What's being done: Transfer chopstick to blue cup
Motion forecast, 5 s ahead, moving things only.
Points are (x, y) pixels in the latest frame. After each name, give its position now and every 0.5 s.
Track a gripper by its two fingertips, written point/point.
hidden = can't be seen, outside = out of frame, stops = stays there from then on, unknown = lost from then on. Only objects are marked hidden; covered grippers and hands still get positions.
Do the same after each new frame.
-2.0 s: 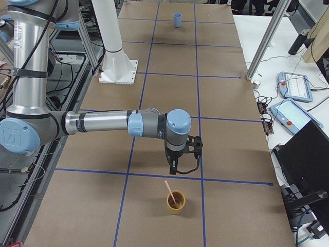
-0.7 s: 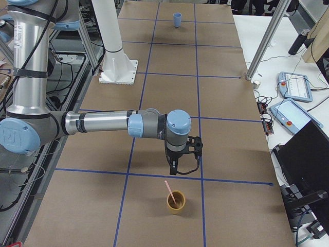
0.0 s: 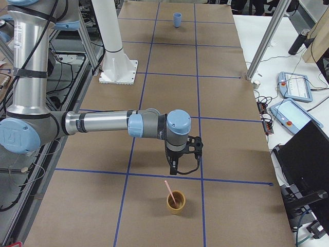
blue cup: (177, 20) (177, 20) (177, 20) (177, 20) (177, 20) (177, 20) (178, 20) (178, 21) (185, 26) (191, 32) (194, 40)
robot's left gripper: outside/(186, 1) outside/(187, 3) (184, 5)/(182, 10) (179, 7)/(177, 11) (177, 10)/(176, 14) (177, 13)/(175, 17) (178, 15)/(178, 19) (178, 18)/(178, 19) (181, 16)/(181, 16) (193, 20)/(193, 20) (193, 41)/(193, 41)

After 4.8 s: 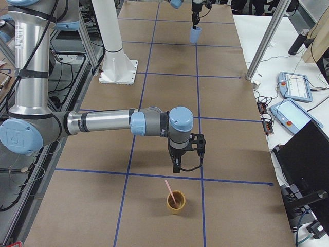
blue cup: (195, 35) (193, 46) (191, 57) (189, 67) (187, 68) stops
robot's left gripper: (193, 32)/(193, 32) (194, 50)/(194, 51) (192, 59)/(192, 59) (186, 62)/(186, 63) (185, 63)/(185, 63) (183, 61)/(185, 64) (184, 49)/(188, 54) (185, 46)/(189, 51) stops
robot's right gripper: (176, 152)/(176, 170) (176, 152)/(176, 170) (176, 150)/(175, 169) (176, 148)/(175, 166) (175, 149)/(174, 167) (176, 148)/(175, 166) (178, 149)/(177, 167) (176, 161)/(172, 181) (183, 168)/(176, 187) (187, 166)/(178, 184) (179, 172)/(168, 188)

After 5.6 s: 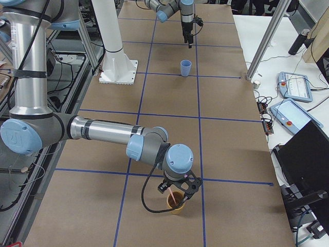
pink chopstick: (172, 195) (172, 195) (172, 195) (173, 195) (174, 194) (175, 194) (177, 194) (176, 195) (175, 195) (177, 186) (179, 177)
robot's right gripper: (177, 174)/(165, 188) (176, 176)/(168, 185) (176, 176)/(167, 185) (175, 176)/(167, 185) (173, 178)/(169, 183) (171, 179)/(170, 181) (170, 180)/(169, 181) (167, 183)/(166, 185) (168, 185)/(166, 187) (169, 179)/(168, 181) (166, 163)/(164, 165)

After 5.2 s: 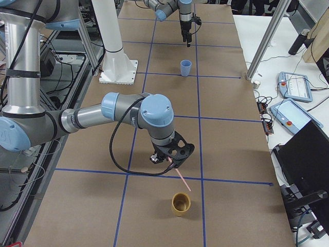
pink chopstick: (179, 174) (206, 143) (213, 100) (207, 65) (193, 48) (185, 46) (184, 52) (183, 57) (181, 60) stops
robot's left gripper: (183, 44)/(187, 49) (185, 37)/(188, 42) (193, 24)/(195, 29) (196, 18)/(197, 23) (195, 17)/(197, 21) (195, 16)/(197, 21) (195, 16)/(197, 21) (195, 16)/(197, 21) (195, 16)/(197, 21) (196, 15)/(198, 20) (195, 11)/(196, 16)
robot's right gripper: (169, 157)/(168, 158) (196, 127)/(194, 129) (208, 83)/(207, 84) (202, 49)/(201, 50) (184, 36)/(183, 37) (178, 36)/(178, 37) (177, 41)/(177, 42) (176, 46)/(175, 47) (178, 48)/(176, 52) (189, 44)/(183, 54) (202, 72)/(199, 84)

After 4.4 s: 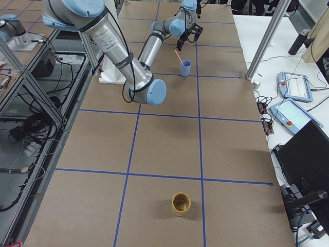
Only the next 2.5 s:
robot's left gripper: (196, 16)/(197, 21) (195, 13)/(197, 17) (193, 5)/(193, 9) outside/(188, 1) outside/(182, 1) outside/(182, 2)
robot's right gripper: (184, 43)/(179, 52) (200, 60)/(195, 71) (201, 104)/(202, 117) (188, 141)/(192, 158) (179, 154)/(182, 172) (176, 163)/(179, 182)

